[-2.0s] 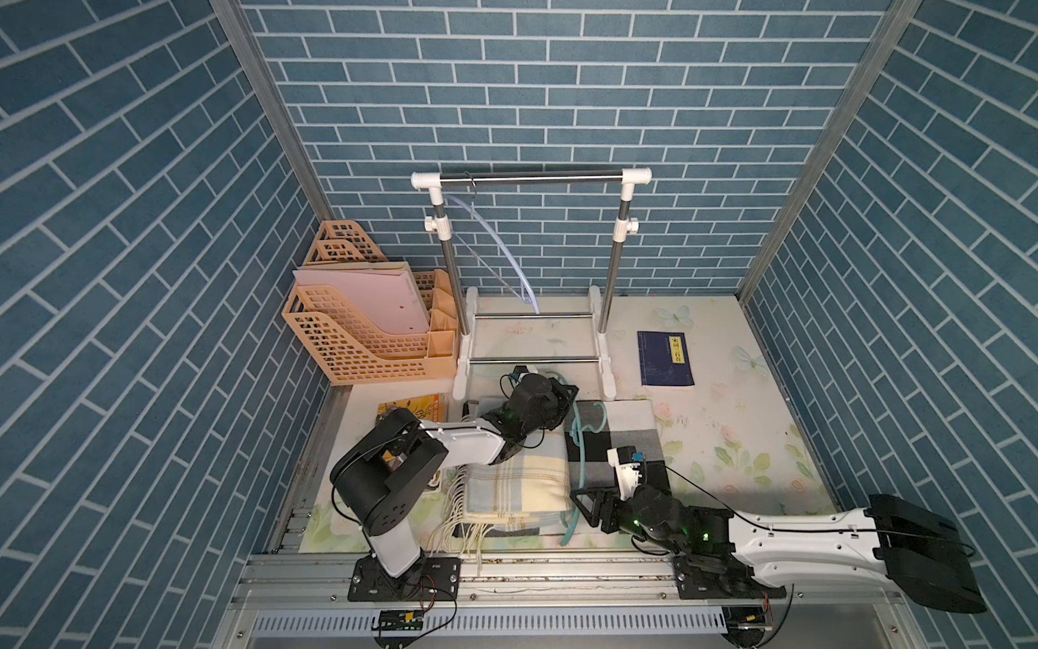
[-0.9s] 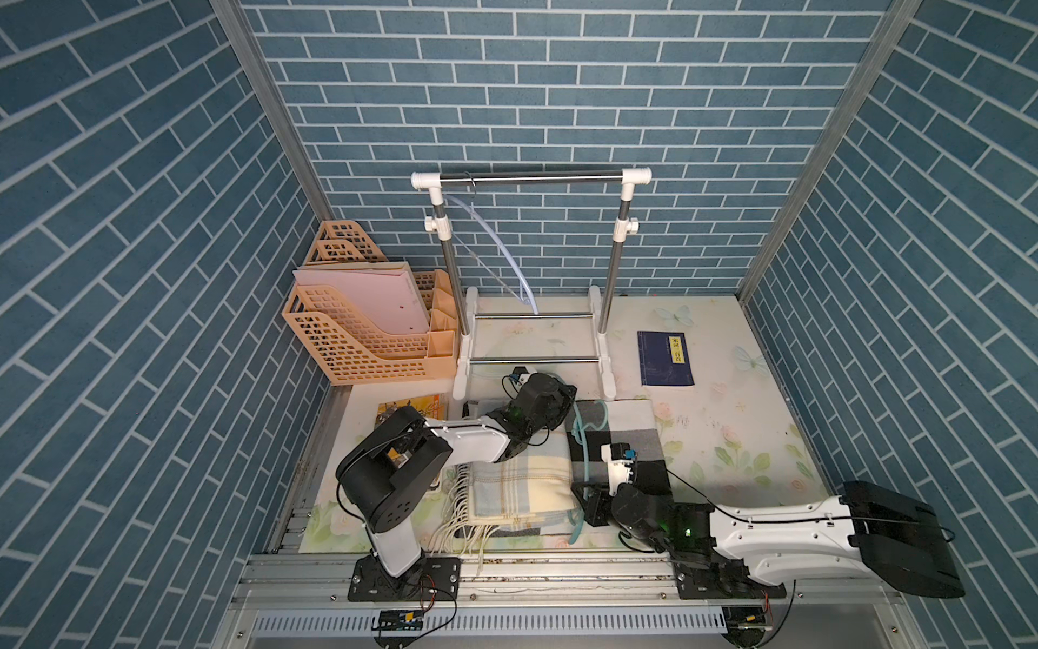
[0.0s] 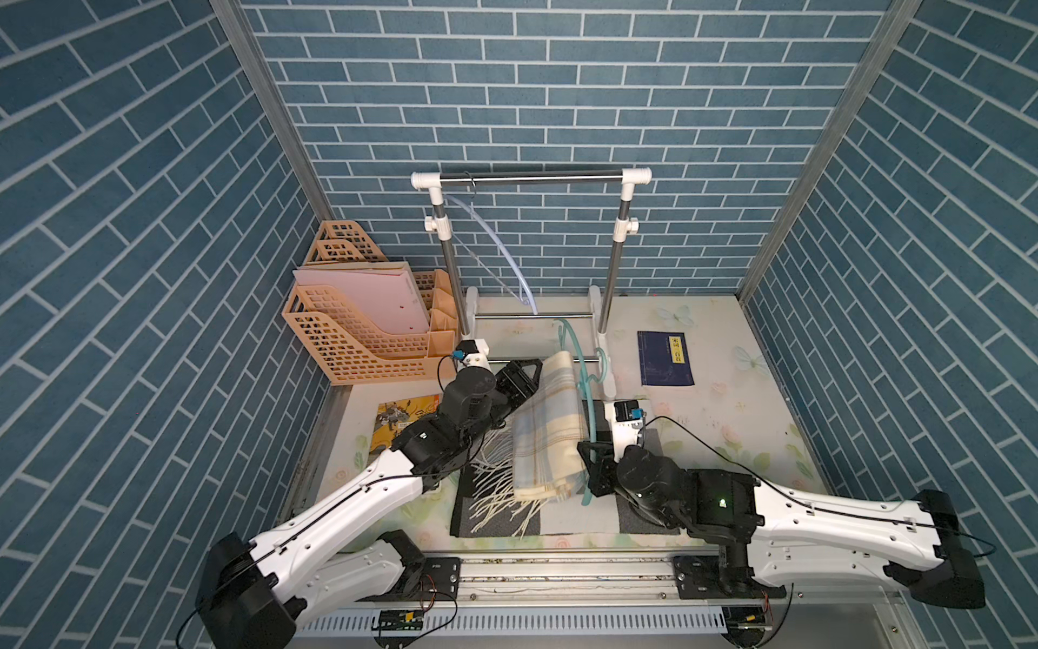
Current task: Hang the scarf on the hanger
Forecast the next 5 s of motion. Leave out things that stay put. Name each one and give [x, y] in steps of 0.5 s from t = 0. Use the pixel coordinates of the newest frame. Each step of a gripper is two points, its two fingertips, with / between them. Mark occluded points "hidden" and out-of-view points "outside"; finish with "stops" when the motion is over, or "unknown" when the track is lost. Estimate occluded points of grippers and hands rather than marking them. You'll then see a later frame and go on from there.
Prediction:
cream plaid fringed scarf: [543, 435] [566, 401] [581, 346] [584, 302] [584, 287] [583, 271] [577, 282] stops
teal plastic hanger: [584, 401] [587, 360] [596, 304] [602, 262] [602, 250] [606, 240] [596, 245] stops
robot's left gripper: [524, 377]/[540, 362] [503, 379]/[521, 366] [486, 378]/[507, 365] [478, 380]/[500, 368] [477, 383]/[500, 372] [476, 384]/[498, 373] [475, 386]/[498, 374] [475, 386]/[498, 375] [471, 393]/[493, 381] [463, 400]/[487, 389] [458, 316]/[496, 290]
robot's right gripper: [579, 444]/[583, 443] [585, 401]/[589, 400] [591, 332]/[597, 331] [597, 284]/[602, 284] [593, 268]/[598, 269] [596, 254]/[600, 254] [585, 261]/[589, 261] [573, 262]/[581, 264] [568, 257]/[604, 263] [626, 364]/[660, 362] [631, 406]/[662, 403]

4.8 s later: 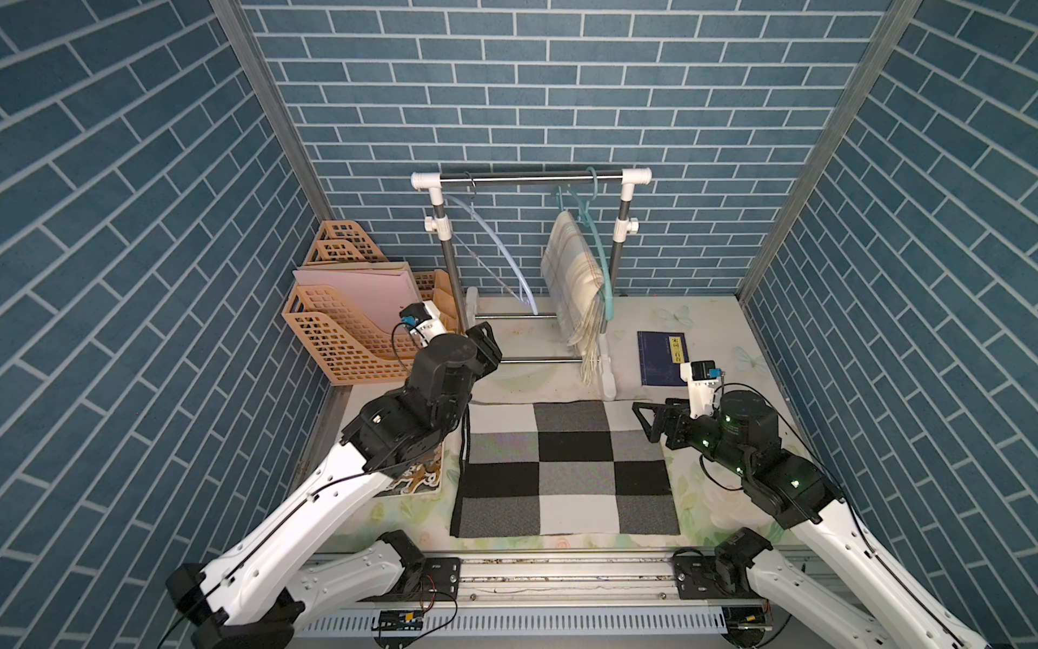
pale blue plastic hanger: [493, 250] [493, 250] [493, 250] [483, 250] [476, 250] [472, 250] [472, 250] [474, 249] [477, 247] [473, 250] [468, 281]
robot's left gripper: [464, 341]/[489, 325] [476, 274]/[516, 248] [478, 263]/[505, 247] [450, 262]/[468, 251] [463, 252]/[465, 251] [449, 225]/[451, 224] [418, 218]/[471, 208] [444, 234]/[484, 234] [470, 233]/[477, 233] [471, 226]/[478, 226] [456, 255]/[463, 255]

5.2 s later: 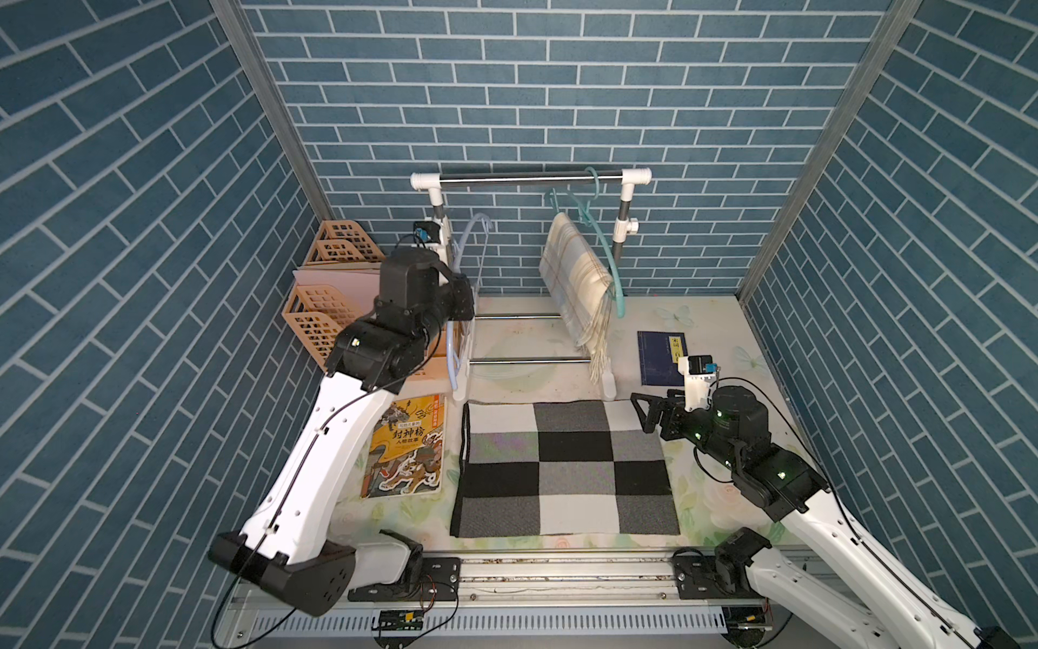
pale blue plastic hanger: [467, 295] [506, 417] [560, 459] [573, 473] [573, 473] [577, 472] [579, 472] [571, 472] stops
robot's left gripper: [455, 278]/[462, 278] [499, 401]/[506, 401] [553, 463]/[559, 463] [575, 476]/[581, 474] [564, 472]/[570, 470] [569, 472]/[574, 470] [571, 471]/[577, 470] [556, 471]/[591, 466] [524, 448]/[561, 438] [482, 441]/[518, 423] [445, 433]/[475, 409]
robot's right gripper: [632, 396]/[667, 393] [634, 414]/[673, 416] [647, 441]/[681, 454] [649, 447]/[678, 462] [638, 436]/[660, 446] [595, 457]/[610, 460] [587, 457]/[595, 458] [586, 454]/[587, 455] [585, 454]/[586, 454] [571, 438]/[587, 438] [529, 468]/[543, 465]

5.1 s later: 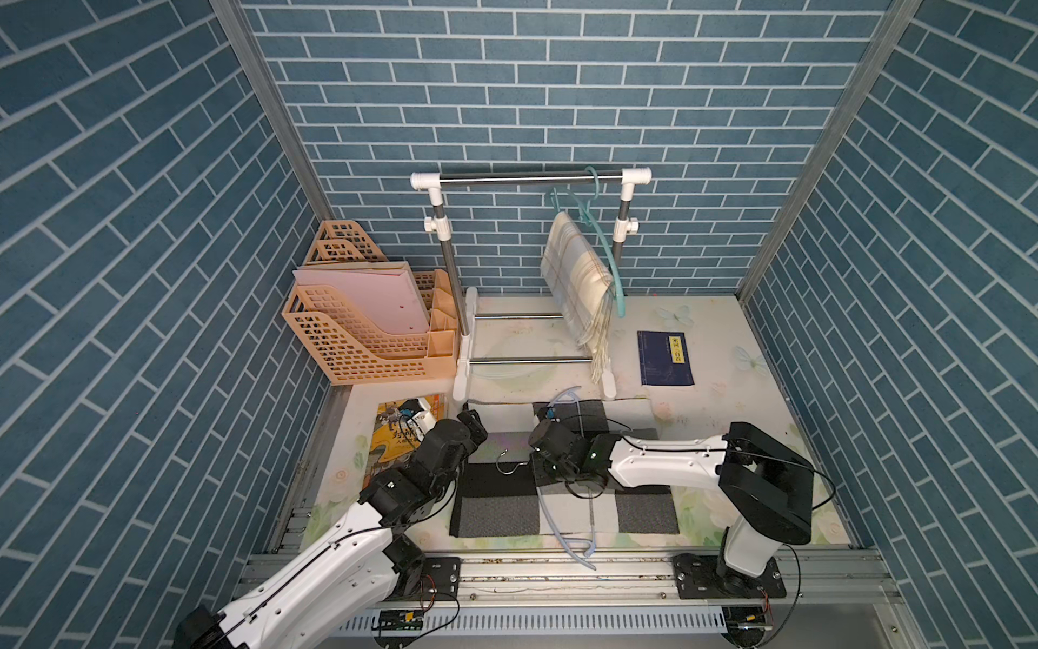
black and grey checkered scarf: [563, 469] [563, 469] [563, 469] [563, 469] [563, 469] [563, 469] [563, 469] [563, 469] [563, 469] [553, 468] [539, 466]
robot's left gripper: [446, 437]/[476, 413] [446, 442]/[476, 419] [466, 433]/[491, 417] [514, 454]/[537, 447] [524, 448]/[532, 445] [529, 438]/[531, 438] [542, 419]/[544, 418] [543, 418]/[545, 418] [547, 418]/[549, 418] [541, 422]/[543, 422] [535, 429]/[537, 429]
robot's right gripper: [528, 468]/[540, 465] [527, 469]/[534, 468] [540, 461]/[542, 461] [555, 458]/[557, 458] [553, 453]/[555, 453] [554, 448]/[571, 449] [645, 438]/[667, 446] [647, 453]/[667, 461] [655, 455]/[656, 456] [620, 430]/[622, 431] [568, 432]/[569, 432]

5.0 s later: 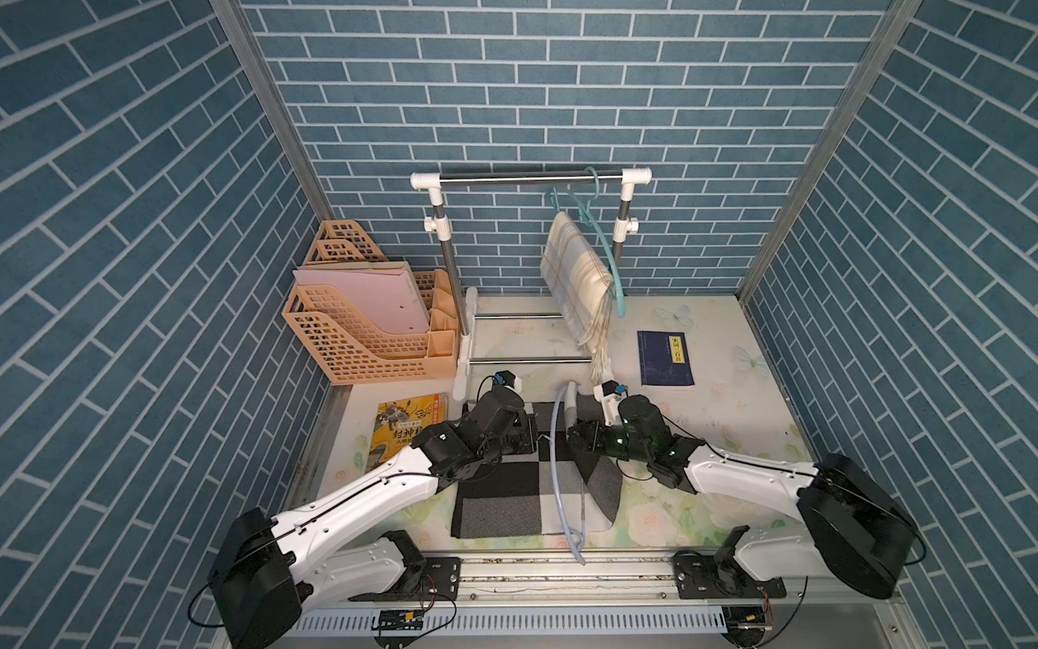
robot's right gripper: [568, 432]/[569, 432] [547, 450]/[548, 450] [542, 450]/[543, 450] [536, 438]/[537, 438] [547, 443]/[565, 449] [589, 458]/[610, 461] [587, 472]/[603, 474] [588, 459]/[589, 459] [541, 470]/[547, 471] [565, 457]/[580, 458] [579, 465]/[592, 467]

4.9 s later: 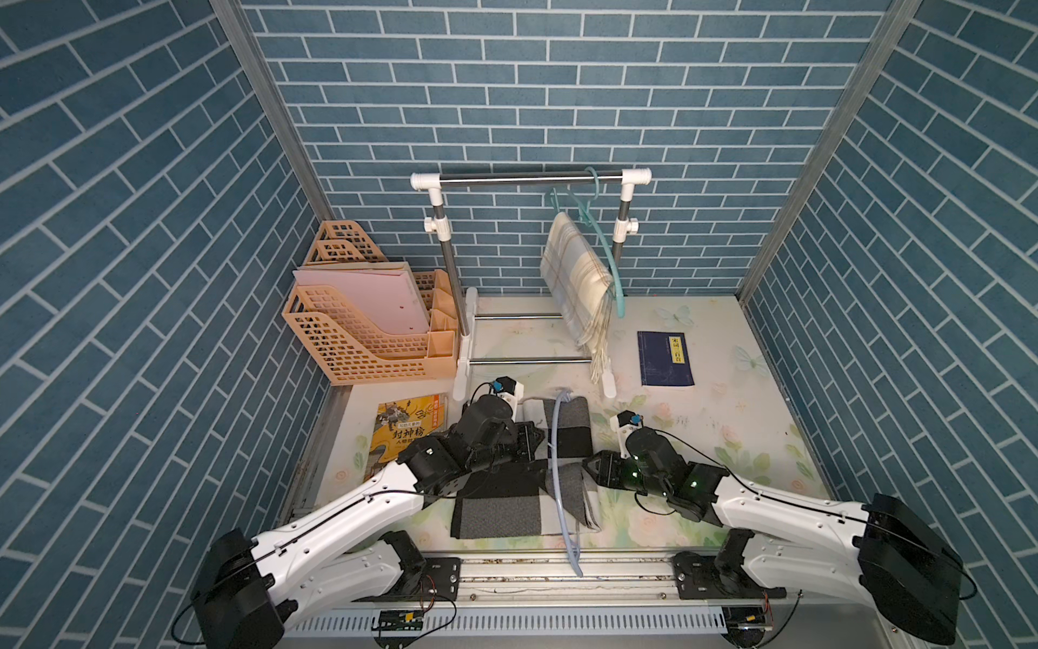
pale blue plastic hanger: [563, 477] [566, 479] [562, 480] [561, 480] [561, 480] [561, 480] [559, 480] [560, 480] [567, 478] [574, 475] [583, 473]
robot's left gripper: [543, 436]/[545, 436] [548, 437]/[550, 436] [550, 436]/[551, 436] [546, 435]/[548, 435] [546, 438]/[547, 438] [547, 438]/[548, 438] [546, 439]/[547, 439] [546, 436]/[548, 436] [558, 428]/[560, 428] [561, 428]/[563, 427] [558, 427]/[588, 425]
robot's right gripper: [582, 464]/[595, 466] [573, 474]/[575, 474] [540, 486]/[541, 486] [551, 482]/[566, 480] [582, 461]/[591, 460] [573, 470]/[574, 470] [545, 497]/[546, 496] [557, 481]/[568, 478] [561, 478]/[582, 471] [559, 451]/[582, 447] [573, 439]/[593, 439]

